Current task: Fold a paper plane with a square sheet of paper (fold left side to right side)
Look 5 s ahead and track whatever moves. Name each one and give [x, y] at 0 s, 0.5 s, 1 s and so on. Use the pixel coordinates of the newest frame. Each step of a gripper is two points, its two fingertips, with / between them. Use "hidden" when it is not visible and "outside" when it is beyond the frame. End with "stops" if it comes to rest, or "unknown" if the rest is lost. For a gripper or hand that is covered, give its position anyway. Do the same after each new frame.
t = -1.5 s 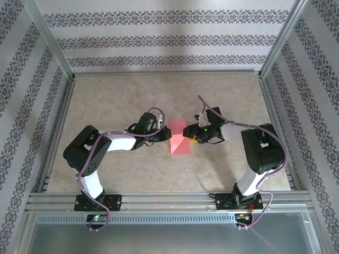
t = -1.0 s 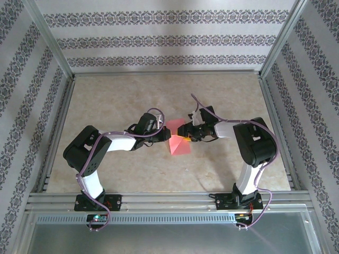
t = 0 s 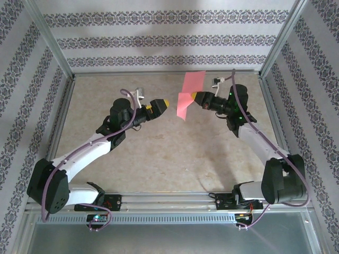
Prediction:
pink sheet of paper: [190, 93] [188, 91] [185, 88] [184, 92] [184, 93] [176, 98] [164, 105] [167, 130] [168, 134] stops
robot's left gripper: [158, 107]/[168, 103] [173, 106]/[179, 100] [177, 101]/[180, 98] [179, 99]/[180, 97] [179, 100]/[179, 100] [172, 104]/[172, 104] [158, 116]/[158, 116] [164, 134]/[164, 135] [176, 136]/[187, 142] [150, 127]/[162, 124] [151, 130]/[159, 125]
robot's right gripper: [191, 96]/[191, 96] [188, 89]/[188, 89] [184, 89]/[185, 89] [184, 91]/[184, 91] [183, 91]/[185, 92] [204, 98]/[210, 100] [215, 111]/[227, 115] [222, 110]/[235, 115] [224, 112]/[237, 118] [205, 121]/[207, 122] [176, 128]/[176, 128]

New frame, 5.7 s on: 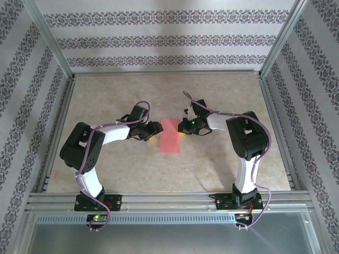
robot's left gripper: [155, 135]/[162, 131] [158, 135]/[164, 132] [159, 138]/[165, 135] [162, 138]/[167, 135] [164, 136]/[164, 136] [165, 135]/[165, 135] [166, 136]/[166, 136] [166, 136]/[166, 136] [164, 137]/[168, 134] [162, 120]/[165, 118] [171, 126]/[174, 125]
robot's right gripper: [178, 131]/[178, 131] [178, 131]/[179, 131] [178, 131]/[179, 131] [179, 131]/[179, 131] [178, 129]/[181, 130] [176, 144]/[185, 137] [170, 158]/[177, 146] [165, 150]/[169, 142] [168, 145]/[168, 145] [172, 141]/[172, 141] [171, 145]/[171, 144]

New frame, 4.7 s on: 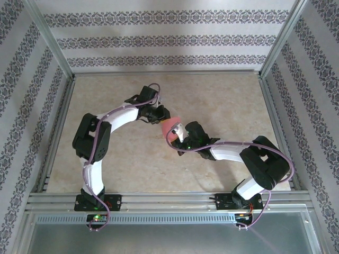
robot's left gripper: [167, 120]/[170, 118] [171, 128]/[173, 128] [171, 129]/[172, 129] [171, 130]/[172, 129] [171, 130]/[172, 129] [171, 130]/[172, 129] [172, 129]/[172, 129] [172, 129]/[172, 129] [171, 129]/[174, 129] [168, 121]/[171, 120] [165, 137]/[166, 137]
robot's right gripper: [171, 143]/[172, 143] [171, 144]/[171, 144] [176, 143]/[176, 142] [180, 140]/[180, 140] stops

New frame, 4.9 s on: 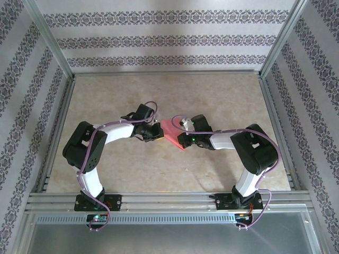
robot's left gripper: [163, 137]/[164, 136] [170, 137]/[171, 137] stops
robot's right gripper: [178, 139]/[178, 139] [178, 139]/[178, 139] [178, 139]/[178, 139] [179, 139]/[180, 138] [182, 128]/[185, 128] [179, 144]/[179, 144] [178, 147]/[179, 147] [179, 149]/[179, 149] [179, 150]/[179, 150] stops

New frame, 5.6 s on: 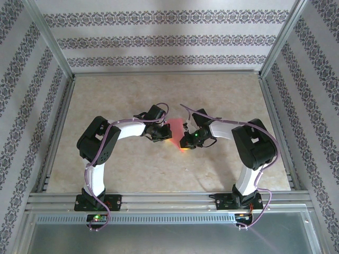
robot's left gripper: [170, 138]/[171, 138] [169, 141]/[169, 141] [175, 145]/[175, 145] [176, 143]/[176, 143] [175, 143]/[175, 143] [174, 142]/[174, 142] [165, 136]/[166, 136] [155, 132]/[155, 132] [171, 139]/[172, 139] stops

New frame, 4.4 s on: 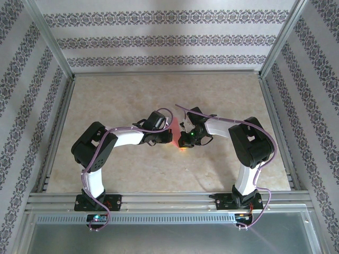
robot's left gripper: [171, 139]/[171, 139] [170, 138]/[170, 138] [171, 138]/[171, 138] [171, 138]/[171, 138] [171, 138]/[171, 138] [171, 138]/[172, 138] [174, 140]/[174, 140] [174, 141]/[174, 141] [174, 141]/[174, 141] [173, 139]/[174, 139] [163, 123]/[168, 122]
robot's right gripper: [180, 148]/[181, 148] [180, 148]/[181, 148] [181, 146]/[181, 146] [175, 142]/[175, 142] [174, 143]/[174, 143] [175, 144]/[176, 144] [178, 147]/[179, 147] [181, 149]/[182, 150] [185, 152]/[185, 152] [192, 152]/[193, 152] [187, 133]/[191, 134]

